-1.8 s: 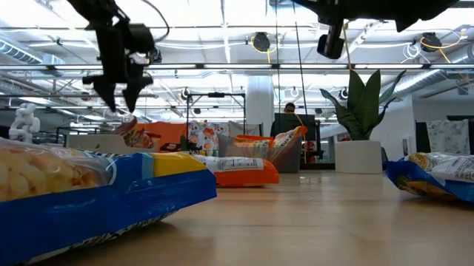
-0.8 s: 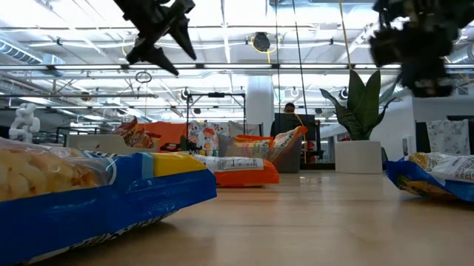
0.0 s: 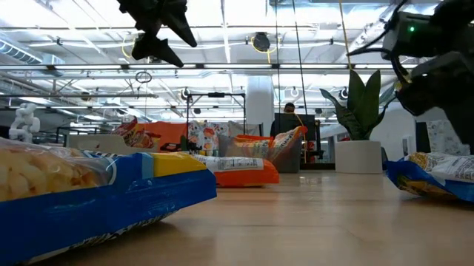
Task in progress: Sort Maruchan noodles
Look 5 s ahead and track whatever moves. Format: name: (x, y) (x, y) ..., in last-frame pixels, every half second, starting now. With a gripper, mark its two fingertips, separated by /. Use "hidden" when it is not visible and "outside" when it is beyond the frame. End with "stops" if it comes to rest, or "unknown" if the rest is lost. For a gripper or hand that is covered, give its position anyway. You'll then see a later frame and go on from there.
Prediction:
blue soy sauce ramen packet: hidden hidden hidden (412, 169) (391, 155) (366, 142) (350, 138) (348, 139) (351, 140) (347, 129) (333, 102)
blue soy sauce ramen packet: (438, 177) (438, 177) (437, 180) (440, 185) (448, 187) stops
robot's left gripper: (183, 66)/(196, 46) (177, 64)/(188, 43) (177, 65)/(192, 45) (176, 67)/(194, 49) (179, 68)/(199, 52) (244, 76)/(260, 52) (275, 111)/(285, 92) (301, 137)/(308, 111) (319, 133)/(325, 102) (321, 133)/(331, 112) (327, 125)/(333, 112)
robot's right gripper: (467, 140)/outside (468, 146)/outside (448, 152)/(461, 167) (454, 149)/(462, 162) (422, 139)/(422, 139) (364, 100)/(364, 100) (353, 94)/(353, 94) (350, 102)/(350, 102) (339, 92)/(339, 92) (336, 92)/(336, 92) (329, 85)/(329, 90)

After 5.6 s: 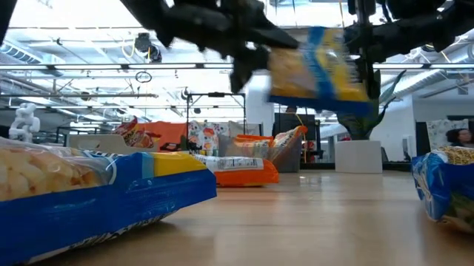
blue soy sauce ramen packet: (317, 69) (202, 27) (101, 1) (37, 2) (6, 6) hidden hidden hidden hidden hidden hidden
robot's left gripper: (295, 63)/(298, 48) (208, 19)/(206, 3) outside outside outside outside outside outside outside (32, 49)/(34, 34) (56, 48)/(62, 35)
robot's right gripper: (318, 60)/(319, 68) (323, 64)/(325, 73) (329, 65)/(332, 74) (339, 65)/(340, 74) (365, 68)/(364, 79) (363, 75)/(363, 85) (348, 80)/(350, 89) (322, 55)/(325, 64) (281, 54)/(286, 63) (258, 52)/(265, 61) (255, 53)/(263, 61)

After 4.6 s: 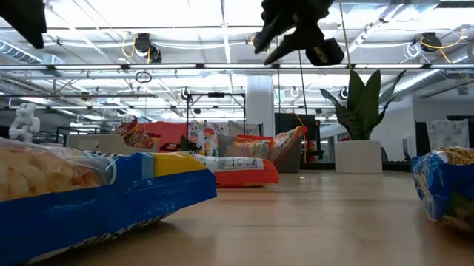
orange chicken ramen packet: (233, 171) (233, 171) (233, 171) (233, 171) (233, 171) (232, 169) (233, 152) (253, 115) (260, 103) (261, 93) (259, 83)
robot's left gripper: (39, 49)/(42, 34) (56, 48)/(62, 35) (64, 47)/(71, 35) (63, 47)/(71, 33) (64, 48)/(71, 35) (72, 53)/(82, 42) (86, 55)/(98, 44) (133, 52)/(146, 39) (166, 61)/(179, 48) (188, 62)/(195, 51) (215, 44)/(223, 29)
robot's right gripper: (260, 56)/(268, 65) (253, 52)/(261, 60) (277, 85)/(291, 98) (262, 130)/(284, 149) (271, 151)/(284, 163) (266, 179)/(274, 183) (261, 138)/(261, 138) (267, 69)/(267, 69) (271, 56)/(271, 56) (269, 54)/(269, 54) (264, 36)/(264, 36)

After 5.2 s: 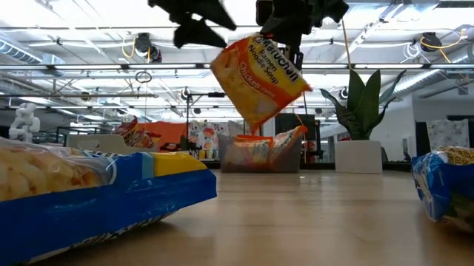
orange chicken ramen packet: (259, 79) (259, 80) (260, 70) (259, 66) (258, 65) (259, 64) (261, 63) (261, 61) (262, 61) (269, 46) (275, 32)
robot's left gripper: (226, 47)/(234, 30) (231, 54)/(238, 39) (234, 73)/(237, 60) (237, 70)/(238, 61) (238, 68)/(239, 60) (240, 66)/(242, 58) (243, 64)/(247, 55) (245, 64)/(251, 55) (245, 63)/(251, 56) (251, 56)/(256, 47) (260, 39)/(265, 29)
robot's right gripper: (263, 34)/(263, 34) (262, 34)/(262, 34) (245, 25)/(245, 25) (243, 23)/(243, 23) (242, 25)/(242, 25) (243, 22)/(244, 26) (269, 23)/(271, 40) (287, 19)/(288, 39) (289, 17)/(289, 37) (296, 15)/(295, 35) outside/(297, 11)

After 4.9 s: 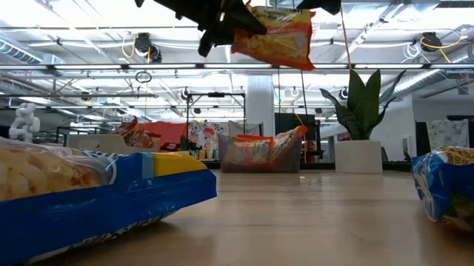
orange chicken ramen packet: (274, 35) (282, 19) (280, 24) (281, 21) (282, 20) (282, 16) (282, 16) (282, 16) (283, 15) (283, 17) (282, 21)
robot's left gripper: (259, 41)/(264, 32) (267, 25)/(271, 15) (264, 31)/(268, 22) (265, 29)/(269, 20) (266, 27)/(270, 17) (267, 24)/(271, 13) (267, 23)/(271, 13) (267, 23)/(271, 13) (267, 23)/(272, 12) (264, 28)/(272, 11) (260, 32)/(272, 8)
robot's right gripper: outside/(298, 10) outside outside/(291, 11) (291, 5)/(287, 27) (290, 12)/(288, 25) (292, 7)/(290, 20) (293, 6)/(291, 19) (295, 7)/(293, 20) (295, 8)/(293, 21) (296, 9)/(294, 22) (293, 16)/(292, 27)

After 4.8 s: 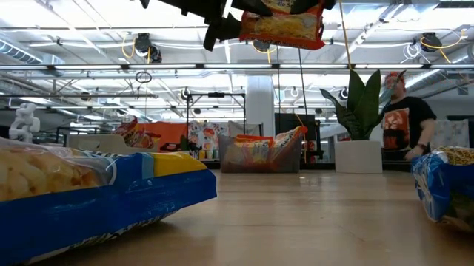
orange chicken ramen packet: (282, 18) (281, 24) (280, 30) (272, 50) (263, 73) (251, 93) (249, 112) (249, 125) (247, 140) (249, 143) (250, 146)
robot's left gripper: (261, 32)/(270, 14) (249, 34)/(262, 10) (213, 52)/(226, 36) (194, 56)/(207, 42) (194, 56)/(208, 38) (194, 49)/(211, 29) (196, 43)/(212, 19) (197, 43)/(214, 19) (204, 36)/(220, 9) (204, 33)/(220, 6) (201, 28)/outside
robot's right gripper: (293, 14)/(292, 25) (293, 19)/(291, 30) (291, 23)/(290, 34) (282, 46)/(284, 54) (271, 67)/(273, 74) (257, 92)/(259, 99) (255, 110)/(256, 116) (260, 117)/(260, 122) (264, 119)/(265, 125) (280, 75)/(282, 85) (315, 3)/(317, 25)

